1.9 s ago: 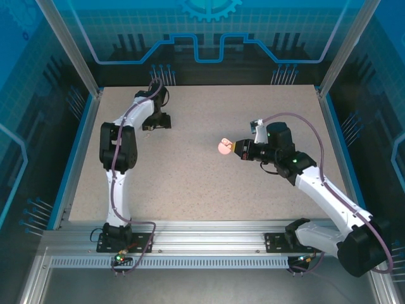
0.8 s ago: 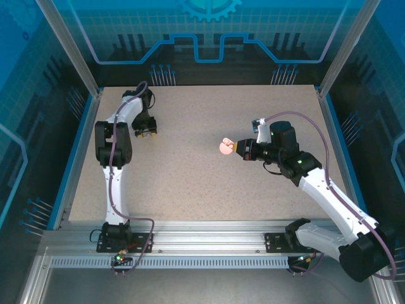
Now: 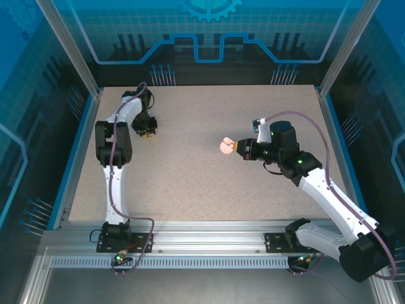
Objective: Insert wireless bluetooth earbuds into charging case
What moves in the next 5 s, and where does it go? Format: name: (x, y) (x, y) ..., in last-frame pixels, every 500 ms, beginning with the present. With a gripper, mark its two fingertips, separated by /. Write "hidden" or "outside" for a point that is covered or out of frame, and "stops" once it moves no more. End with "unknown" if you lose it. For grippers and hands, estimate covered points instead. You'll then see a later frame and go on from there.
pink charging case: (227, 146) (226, 144) (226, 142) (228, 141) (232, 138) (227, 131) (221, 124) (218, 118) (218, 118) (217, 124) (215, 126)
pink earbud: (147, 136) hidden hidden hidden (213, 167) stops
robot's left gripper: (148, 135)/(151, 135) (163, 141)/(166, 141) (202, 164)/(205, 164) (205, 164)/(216, 164) (187, 148)/(209, 145) (167, 109)/(192, 108) (173, 119)/(192, 118) (203, 118)/(209, 121) (208, 126)/(210, 132) (210, 127)/(212, 132) (215, 130)/(216, 134)
robot's right gripper: (237, 143)/(237, 143) (237, 141)/(237, 141) (236, 139)/(236, 139) (238, 139)/(238, 139) (245, 138)/(245, 138) (246, 137)/(246, 137) (233, 124)/(233, 124) (228, 111)/(228, 111) (231, 113)/(232, 113) (226, 122)/(226, 122) (224, 123)/(224, 123)

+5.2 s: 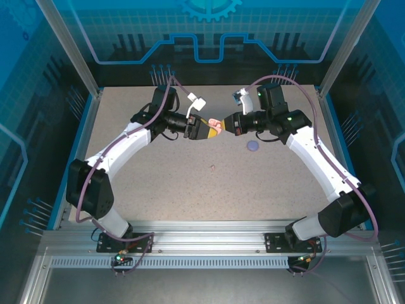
pink charging case: (215, 126) (214, 127) (211, 124) (208, 121) (210, 117) (210, 111) stops
robot's left gripper: (216, 131)/(217, 134) (216, 131)/(217, 134) (217, 131)/(217, 132) (215, 129)/(216, 131) (212, 118)/(214, 122) (213, 112)/(216, 116) stops
robot's right gripper: (224, 123)/(224, 123) (223, 123)/(223, 123) (223, 123)/(223, 123) (233, 113)/(242, 114) (230, 112)/(242, 115) (223, 110)/(235, 110) (215, 107)/(225, 107) (214, 109)/(223, 108) (215, 108)/(220, 107) (217, 107)/(218, 107) (219, 104)/(220, 104)

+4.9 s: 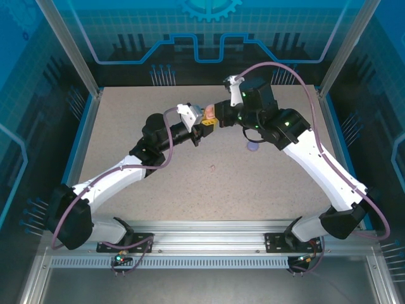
robot's right gripper: (218, 105)/(219, 105) (219, 100)/(220, 99) (218, 102)/(219, 102) (218, 107)/(219, 107) (217, 108)/(218, 108) (218, 109)/(218, 109) (217, 111)/(218, 111) (207, 112)/(221, 110) (218, 100)/(234, 102) (227, 104)/(227, 104) (219, 107)/(220, 107)

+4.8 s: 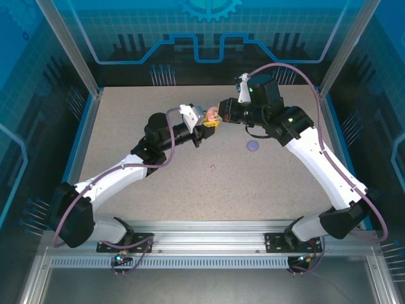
pink charging case: (213, 114) (212, 114) (209, 111) (204, 108) (195, 106) (192, 106) (191, 106) (192, 106) (195, 110) (206, 111) (210, 112)
robot's left gripper: (216, 116)/(219, 120) (217, 116)/(220, 121) (216, 114)/(219, 118) (204, 108)/(207, 112) (197, 107)/(200, 111) (193, 107)/(196, 111) (193, 107)/(196, 111) (193, 107)/(196, 111) (196, 111)/(199, 115) (209, 114)/(212, 119) (216, 116)/(217, 120)
robot's right gripper: (221, 106)/(221, 106) (214, 111)/(214, 111) (241, 105)/(245, 106) (227, 151)/(239, 153) (209, 162)/(220, 161) (211, 165)/(220, 164) (212, 166)/(217, 165) (218, 165)/(219, 165) (231, 123)/(232, 123) (230, 95)/(231, 94) (225, 101)/(226, 100)

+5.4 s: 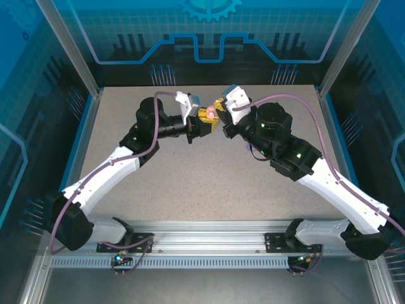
pink charging case: (213, 113) (214, 113) (214, 113) (214, 112) (215, 111) (216, 110) (216, 111) (217, 114) (219, 119) (222, 126) (226, 133)
pink earbud: hidden hidden hidden hidden hidden (219, 108) (220, 111) (221, 114) (222, 116) hidden hidden
robot's left gripper: (217, 116)/(218, 120) (217, 116)/(219, 120) (217, 116)/(219, 120) (217, 116)/(219, 120) (218, 115)/(220, 119) (219, 112)/(221, 116) (219, 112)/(221, 117) (220, 117)/(222, 121) (223, 123)/(225, 127) (222, 117)/(224, 121) (225, 139)/(228, 139)
robot's right gripper: (222, 100)/(222, 99) (221, 105)/(222, 104) (222, 106)/(223, 106) (220, 109)/(222, 108) (219, 110)/(229, 103) (222, 103)/(242, 95) (248, 90)/(269, 91) (222, 83)/(241, 84) (216, 102)/(233, 101) (241, 108)/(259, 111) (260, 143)/(277, 149)

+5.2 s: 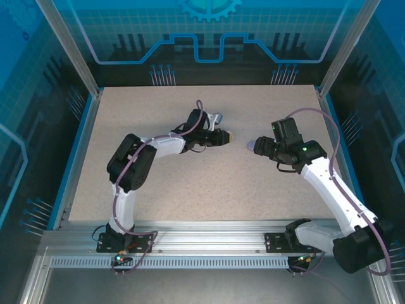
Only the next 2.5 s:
pink charging case: (227, 136) hidden (228, 145) stops
robot's left gripper: (229, 138)/(232, 138) (231, 144)/(234, 143) (224, 147)/(239, 141) (190, 125)/(210, 123) (145, 142)/(167, 148) (127, 145)/(150, 145)
robot's right gripper: (262, 145)/(280, 151) (265, 144)/(282, 152) (265, 141)/(283, 149) (270, 131)/(294, 140) (280, 135)/(304, 141) (271, 145)/(293, 147)

